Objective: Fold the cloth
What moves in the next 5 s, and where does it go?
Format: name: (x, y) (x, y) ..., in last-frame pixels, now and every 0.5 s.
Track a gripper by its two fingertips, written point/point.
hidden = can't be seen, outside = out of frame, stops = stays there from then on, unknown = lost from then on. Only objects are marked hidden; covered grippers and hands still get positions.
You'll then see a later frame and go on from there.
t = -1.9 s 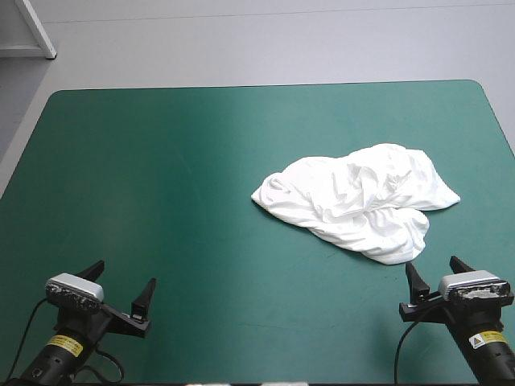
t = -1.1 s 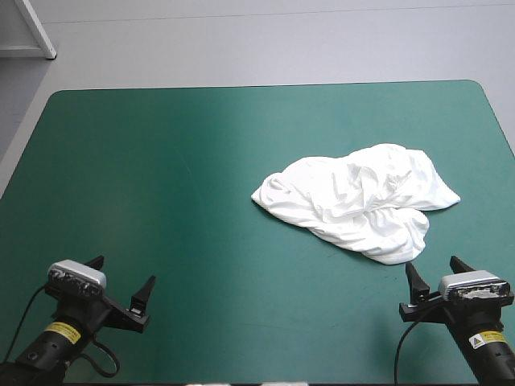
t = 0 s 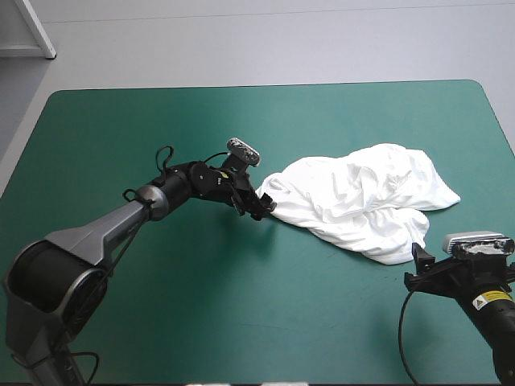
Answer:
white T-shirt: (361, 199) (362, 199) (362, 199) (362, 199) (362, 199) (361, 196) (361, 198) (360, 198) (358, 198) (356, 191) (346, 164)
left gripper: (270, 199)/(260, 218) (274, 199)/(272, 204) (274, 199)/(273, 203) (274, 199)/(273, 203) (274, 199)/(273, 203) (274, 177)/(272, 182) (271, 186)/(270, 191) (271, 188)/(270, 193) (271, 189)/(269, 194) (264, 176)/(262, 181) (232, 112)/(231, 117)
right gripper: (415, 244)/(457, 244) (439, 233)/(456, 210) (450, 206)/(454, 178) (443, 205)/(445, 183) (452, 194)/(453, 189) (458, 175)/(459, 170) (444, 182)/(447, 157) (436, 190)/(438, 175) (430, 195)/(431, 190) (441, 172)/(442, 168) (473, 98)/(474, 93)

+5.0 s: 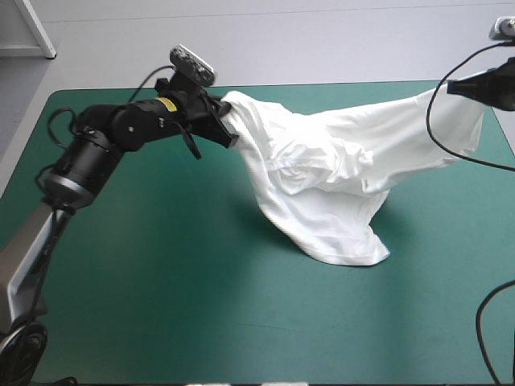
white T-shirt: (345, 162) (311, 105) (292, 176) (303, 178) (305, 183) stops
left gripper: (231, 109)/(229, 114) (126, 6)/(125, 12) (78, 45)/(76, 51) (170, 106)/(170, 110) (223, 133)/(223, 137) (228, 122)/(236, 126) (209, 110)/(220, 121) (209, 154)/(200, 180) (233, 204)/(223, 227) (233, 212)/(227, 227) (234, 220)/(231, 226)
right gripper: (475, 94)/(476, 89) outside outside (435, 98)/(436, 93) (416, 108)/(417, 104) (412, 115)/(413, 100) (429, 133)/(429, 104) (438, 184)/(437, 152) (430, 210)/(431, 178) (419, 208)/(419, 177) (407, 205)/(406, 177)

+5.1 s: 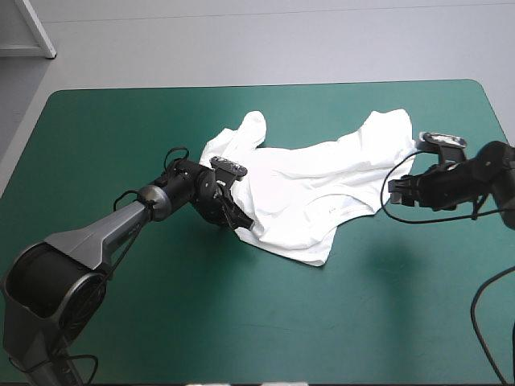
white T-shirt: (303, 187) (303, 187) (303, 187) (303, 187) (303, 187) (303, 187) (303, 187) (303, 184) (298, 170) (289, 146) (281, 121)
left gripper: (234, 222)/(232, 226) (234, 222)/(232, 226) (234, 222)/(232, 226) (234, 222)/(232, 226) (234, 222)/(232, 226) (234, 222)/(232, 226) (234, 222)/(232, 226) (227, 209)/(225, 213) (186, 164)/(184, 168) (119, 100)/(117, 105) (52, 36)/(50, 42)
right gripper: (405, 205)/(404, 177) (393, 197)/(391, 174) (381, 189)/(378, 170) (376, 190)/(374, 178) (380, 184)/(377, 163) (389, 180)/(386, 161) (390, 174)/(388, 165) (396, 163)/(395, 158) outside outside outside

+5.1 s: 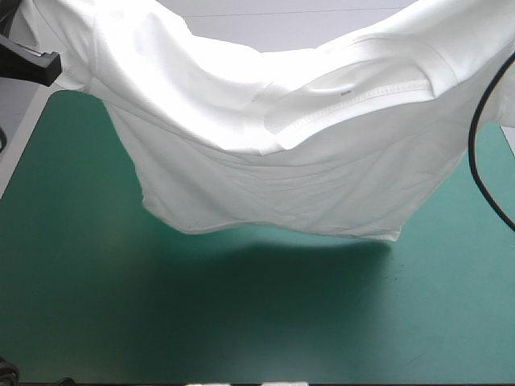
white T-shirt: (278, 115) (285, 152) (296, 194) (297, 190) (297, 190) (297, 190) (297, 190) (297, 190) (297, 190) (298, 190) (298, 180)
left gripper: (35, 19)/(32, 26) (71, 27)/(69, 33) (207, 70)/(207, 74) (231, 92)/(235, 93) (216, 79)/(223, 84) (198, 87)/(190, 115) (187, 147)/(177, 176) (192, 217)/(179, 242) (198, 234)/(187, 256) (190, 246)/(185, 255) (187, 230)/(184, 235)
right gripper: outside outside (384, 39)/(385, 34) (362, 81)/(362, 73) (366, 87)/(366, 62) (382, 129)/(380, 100) (401, 202)/(396, 170) (409, 260)/(404, 226) (419, 282)/(413, 247) (424, 271)/(419, 246) (422, 244)/(418, 227)

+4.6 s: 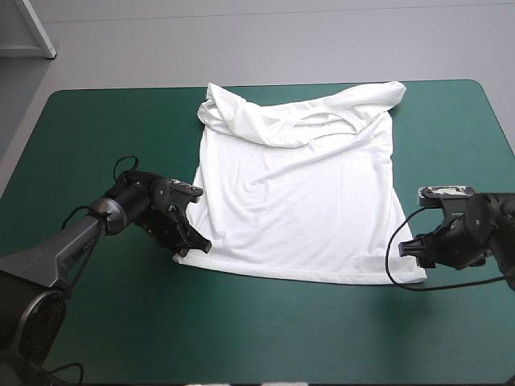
white T-shirt: (298, 190) (298, 176) (298, 163) (297, 152) (294, 147) (292, 141) (285, 84) (280, 69) (281, 89) (287, 134) (286, 177)
left gripper: (188, 250)/(184, 255) (187, 224)/(184, 229) (186, 198)/(184, 203) (186, 182)/(183, 187) outside outside outside outside (162, 63)/(160, 67) (168, 142)/(165, 145) (146, 223)/(143, 227)
right gripper: (424, 268)/(419, 246) (421, 236)/(418, 221) (417, 205)/(416, 196) (415, 185)/(415, 180) outside outside outside outside (395, 74)/(396, 70) (404, 176)/(404, 172) (424, 262)/(423, 257)

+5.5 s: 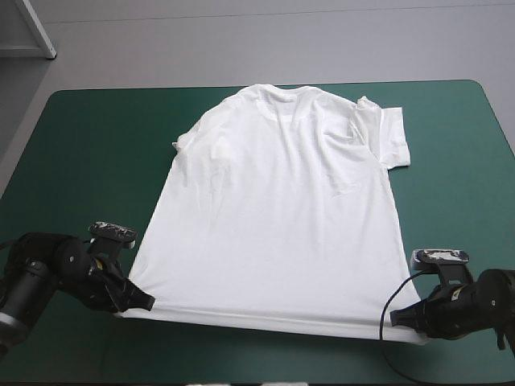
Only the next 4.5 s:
white T-shirt: (281, 220) (276, 230) (274, 234) (274, 234) (274, 234) (274, 234) (274, 234) (275, 227) (276, 208) (277, 188)
left gripper: (127, 309)/(124, 313) (129, 308)/(120, 325) (144, 267)/(131, 297) (167, 188)/(158, 212) (180, 154)/(175, 173) (179, 165)/(178, 178) (179, 172)/(177, 177) (176, 164)/(175, 168) (170, 139)/(168, 144) (163, 114)/(162, 119)
right gripper: (422, 335)/(421, 330) (411, 349)/(405, 331) (406, 346)/(396, 311) (403, 326)/(395, 290) (402, 301)/(395, 266) (402, 237)/(397, 206) (392, 191)/(389, 164) (384, 176)/(382, 154) (391, 153)/(389, 138) (398, 130)/(397, 122)

